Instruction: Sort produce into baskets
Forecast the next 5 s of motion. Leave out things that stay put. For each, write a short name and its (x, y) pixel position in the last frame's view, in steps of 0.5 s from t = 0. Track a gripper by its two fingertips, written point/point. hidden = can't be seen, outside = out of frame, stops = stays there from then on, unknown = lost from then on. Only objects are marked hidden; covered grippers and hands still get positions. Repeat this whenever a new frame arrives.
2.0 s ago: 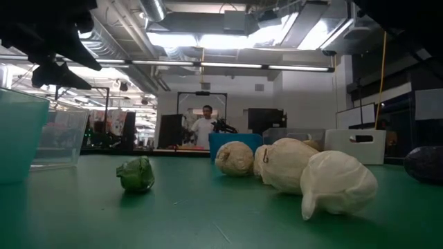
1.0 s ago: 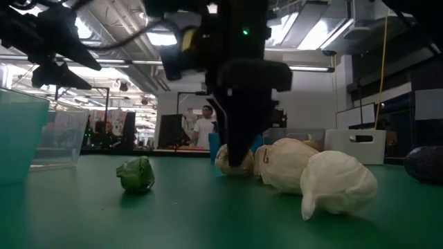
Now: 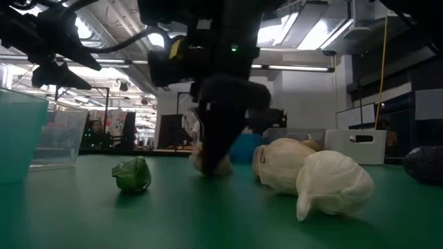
small beige garlic bulb: (269, 163) (269, 163) (269, 163) (269, 163) (269, 163) (269, 163) (269, 163) (256, 157) (224, 144) (198, 134) hidden
robot's right gripper: (216, 159)/(213, 154) (102, 56)/(112, 65) outside outside (78, 20)/(103, 44) (271, 105)/(246, 107) (292, 135)/(256, 135) (293, 171)/(256, 163) (280, 170)/(264, 166) (191, 113)/(185, 113) outside

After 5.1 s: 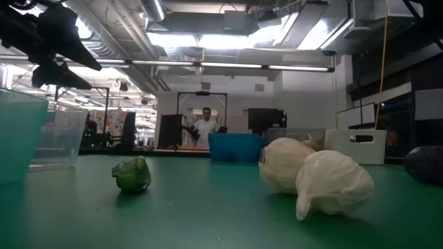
large beige garlic bulb: (289, 166) (289, 166) (289, 166) (289, 166) (289, 166) (289, 166) (289, 166) (289, 166) (290, 166) (294, 163) (296, 158)
robot's left gripper: (92, 87)/(101, 70) (92, 87)/(101, 70) (92, 87)/(101, 70) (92, 87)/(101, 70) (92, 87)/(101, 71) (92, 87)/(101, 71) (92, 87)/(101, 71) (92, 87)/(101, 71) (92, 88)/(101, 71) (92, 98)/(102, 82) (107, 76)/(112, 55)
robot's right gripper: outside outside outside outside/(3, 7) (127, 25)/(143, 43) outside/(248, 3) (302, 29)/(295, 41) (298, 52)/(290, 79) (292, 67)/(285, 107) (315, 147)/(299, 163) (291, 154)/(291, 157)

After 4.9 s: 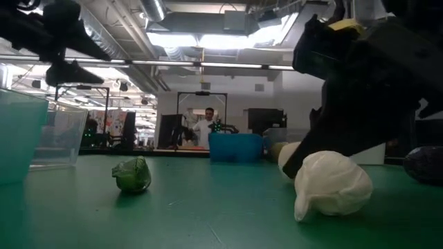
large beige garlic bulb: (302, 163) (274, 138) hidden hidden hidden hidden hidden hidden hidden hidden hidden
robot's left gripper: (103, 83)/(110, 64) (111, 3)/outside outside outside outside outside outside outside outside outside outside
robot's right gripper: (293, 153)/(292, 158) (275, 140)/(277, 145) (199, 69)/(206, 78) outside outside outside outside (198, 50)/(192, 80) (371, 17)/(289, 62) (298, 47)/(252, 78) (364, 168)/(300, 160)

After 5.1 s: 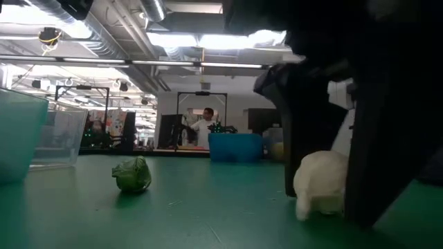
white garlic bulb: (330, 184) (323, 185) (277, 167) hidden hidden hidden hidden hidden hidden hidden hidden
small green pepper: (132, 175) (132, 175) (132, 175) (132, 175) (132, 175) (132, 175) (132, 175) (132, 175) (132, 175) (144, 175) (159, 166)
robot's right gripper: (372, 182)/(306, 169) (355, 200)/(300, 180) (315, 188)/(296, 182) (162, 86)/(164, 90) outside outside outside/(60, 28) (118, 94)/(137, 107) (106, 125)/(139, 133) (124, 157)/(156, 159) (122, 162)/(147, 166)

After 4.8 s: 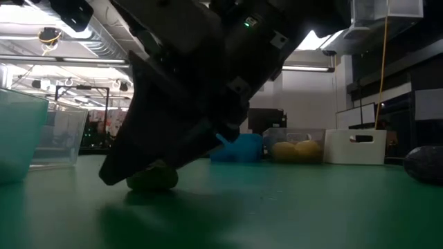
small green pepper: (152, 176) (175, 146) (199, 116) (222, 94) (239, 102) hidden hidden hidden hidden hidden hidden
robot's left gripper: outside outside outside outside outside outside (97, 3)/outside (96, 10)/outside stops
robot's right gripper: (115, 160)/(149, 165) (132, 164)/(139, 165) (162, 121)/(167, 122) (213, 89)/(215, 89) (234, 105)/(236, 105) (238, 119)/(242, 120) (240, 77)/(244, 85) (322, 37)/(322, 48) (436, 71)/(413, 84) outside outside

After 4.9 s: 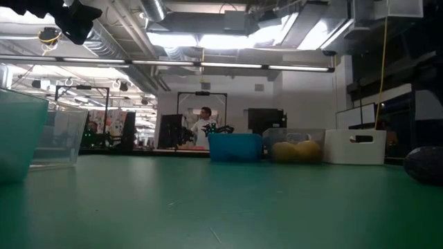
long dark vegetable: hidden hidden hidden hidden (392, 94) (223, 21) (113, 12) hidden hidden hidden hidden
robot's left gripper: (99, 12)/outside (99, 12)/outside (99, 12)/outside (99, 12)/outside (99, 12)/outside (100, 4)/outside outside outside stops
robot's right gripper: outside outside outside outside outside/(430, 109) outside outside outside outside outside outside

